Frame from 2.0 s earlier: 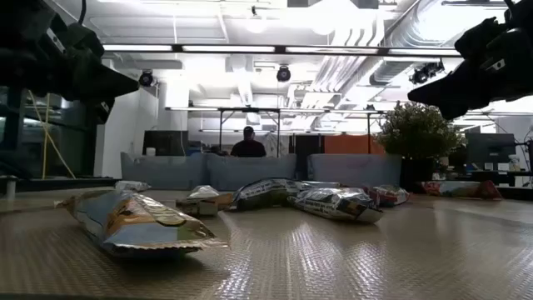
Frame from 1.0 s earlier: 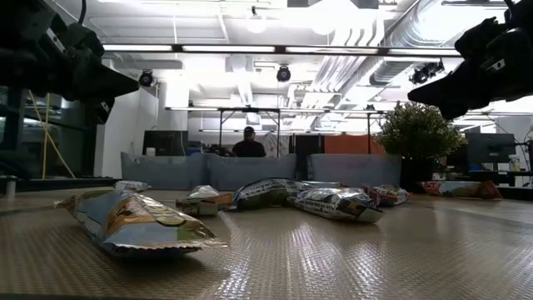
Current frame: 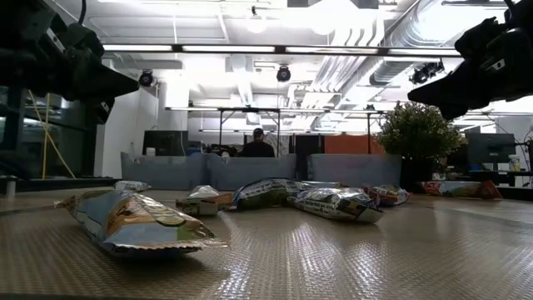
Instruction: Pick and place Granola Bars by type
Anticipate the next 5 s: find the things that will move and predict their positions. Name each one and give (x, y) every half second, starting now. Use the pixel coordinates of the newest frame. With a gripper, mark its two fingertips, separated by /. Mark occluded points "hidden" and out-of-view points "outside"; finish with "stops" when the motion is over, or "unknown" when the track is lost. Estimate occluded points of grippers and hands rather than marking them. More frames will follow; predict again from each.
robot's right gripper: (410, 97)/(410, 97) (410, 97)/(410, 97) (410, 97)/(410, 97) (405, 101)/(405, 101) (404, 95)/(404, 95) (406, 53)/(406, 53) outside outside outside outside (425, 50)/(435, 58)

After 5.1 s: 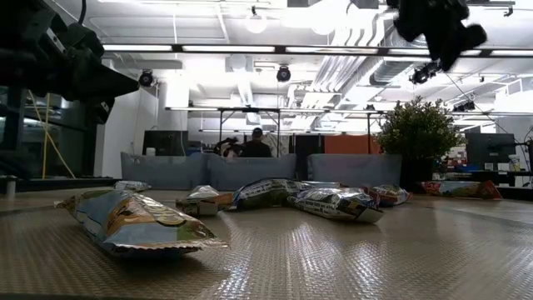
robot's right gripper: (438, 64)/(448, 71) (514, 116)/(523, 117) (487, 143)/(499, 141) (408, 151)/(423, 153) (428, 181)/(443, 179) (420, 179)/(434, 177) (433, 179)/(445, 176) (445, 186)/(457, 183) (422, 166)/(435, 163) (461, 169)/(476, 163) (463, 188)/(482, 183)

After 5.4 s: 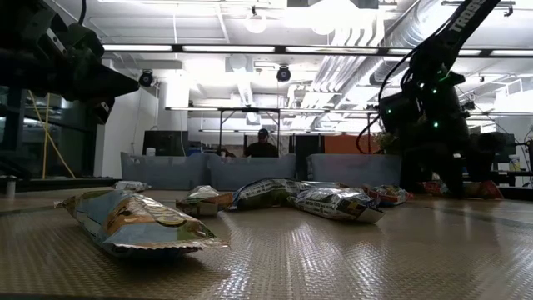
red and green granola bar: (461, 189) (457, 189) (455, 189) (450, 183) (434, 173) (387, 150) (313, 78) (323, 38) (338, 46) (329, 105) (350, 136)
robot's right gripper: (468, 200)/(487, 194) (468, 203)/(482, 200) (470, 203)/(479, 201) (461, 193)/(469, 192) (453, 185)/(462, 185) (377, 158)/(384, 165) (294, 78)/(296, 87) (318, 55)/(322, 56) (344, 60)/(346, 57) (339, 125)/(339, 122) (357, 148)/(354, 146)

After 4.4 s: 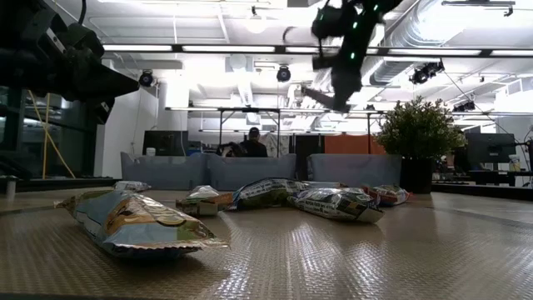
red and green granola bar: (325, 99) (346, 130) (357, 147) (359, 154) (359, 163) (357, 174) (355, 182) stops
robot's right gripper: (337, 113)/(336, 110) (353, 147)/(350, 144) (361, 150)/(357, 148) (364, 149)/(361, 147) (348, 137)/(349, 135) (337, 88)/(336, 99) (363, 78)/(341, 83) (424, 116)/(391, 125) (439, 160)/(402, 163) (405, 159)/(369, 157) (402, 181)/(368, 177)

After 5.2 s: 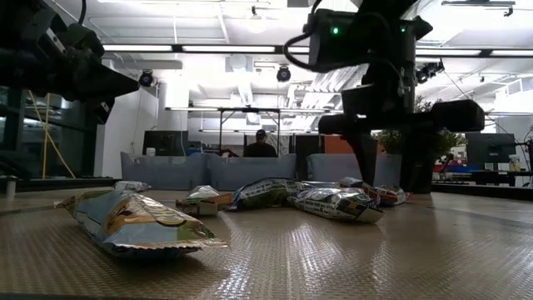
red and blue granola bar: (386, 196) (397, 196) (398, 196) (399, 196) (398, 196) (366, 165) (266, 27) hidden hidden (323, 19) (342, 100)
robot's right gripper: (406, 192)/(373, 189) (437, 215)/(401, 212) (420, 216)/(390, 212) (409, 216)/(391, 213) (397, 208)/(386, 207) (361, 171)/(354, 171) outside/(253, 9) outside outside (312, 10)/(318, 11) (335, 105)/(340, 106)

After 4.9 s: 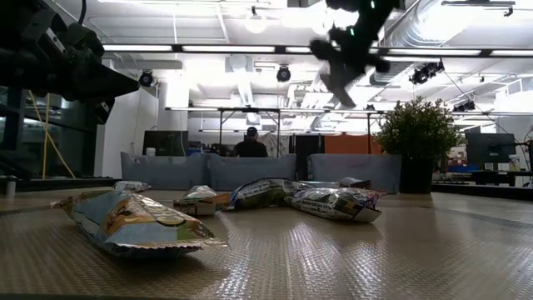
red and blue granola bar: (337, 90) (359, 138) (353, 153) (345, 164) (343, 183) stops
robot's right gripper: (329, 90)/(335, 91) (349, 138)/(354, 139) (346, 145)/(351, 146) (343, 144)/(348, 145) (337, 141)/(347, 144) (321, 115)/(330, 120) (297, 59)/(305, 66) outside outside (319, 17)/(315, 30) (441, 22)/(421, 45)

